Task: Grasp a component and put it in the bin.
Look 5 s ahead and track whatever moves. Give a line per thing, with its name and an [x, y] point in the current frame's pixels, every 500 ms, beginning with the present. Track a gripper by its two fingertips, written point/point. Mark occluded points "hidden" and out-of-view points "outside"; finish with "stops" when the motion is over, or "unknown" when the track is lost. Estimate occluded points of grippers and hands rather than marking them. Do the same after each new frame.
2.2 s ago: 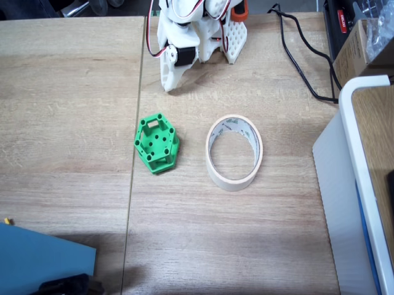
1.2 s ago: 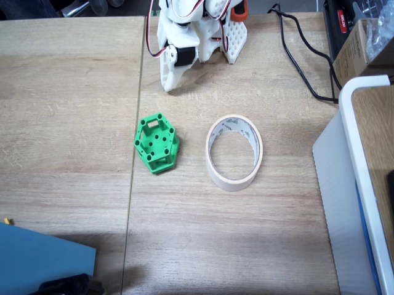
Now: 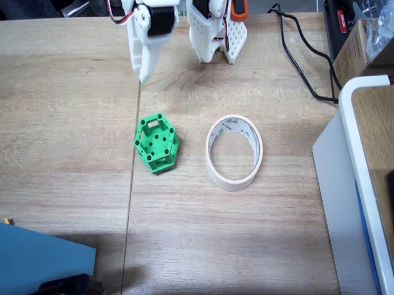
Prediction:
green hexagonal component: [157, 143] [157, 143] [157, 143] [157, 143] [157, 143] [158, 141] [155, 137] [147, 140] [196, 155] [252, 162] [255, 156]
gripper: [136, 88]/[141, 92] [149, 102]/[160, 111] [141, 111]/[152, 121] [142, 118]/[153, 127] [147, 119]/[157, 128] [151, 120]/[159, 128] [151, 120]/[152, 122] [140, 128]/[142, 129] [188, 144]/[190, 145] [239, 144]/[242, 145] [235, 137]/[238, 138]

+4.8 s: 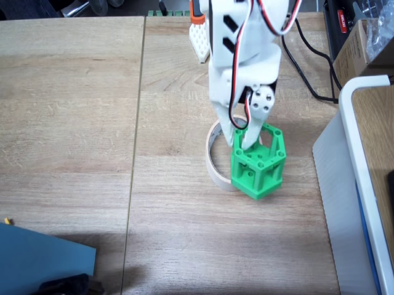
green hexagonal component: [258, 160] [249, 150] [244, 143] [228, 132] stops
masking tape roll: [234, 152] [234, 152] [234, 152] [233, 149] [232, 146] [231, 144] stops
gripper: [238, 142]/[240, 142] [234, 134]/[236, 134] [230, 125]/[233, 126] [218, 116]/[220, 117] [218, 117]/[224, 118] [218, 118]/[228, 121] [221, 160]/[234, 163] [175, 150]/[185, 153] [123, 121]/[123, 121] [146, 110]/[146, 110] [155, 111]/[155, 111]

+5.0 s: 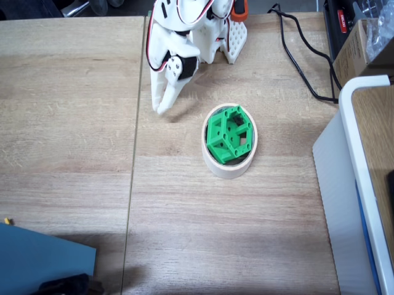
gripper: [155, 111]/[155, 111] [146, 104]/[146, 104] [140, 95]/[140, 95] [142, 95]/[142, 95] [143, 95]/[143, 95] [158, 90]/[158, 90] [168, 85]/[168, 85] stops

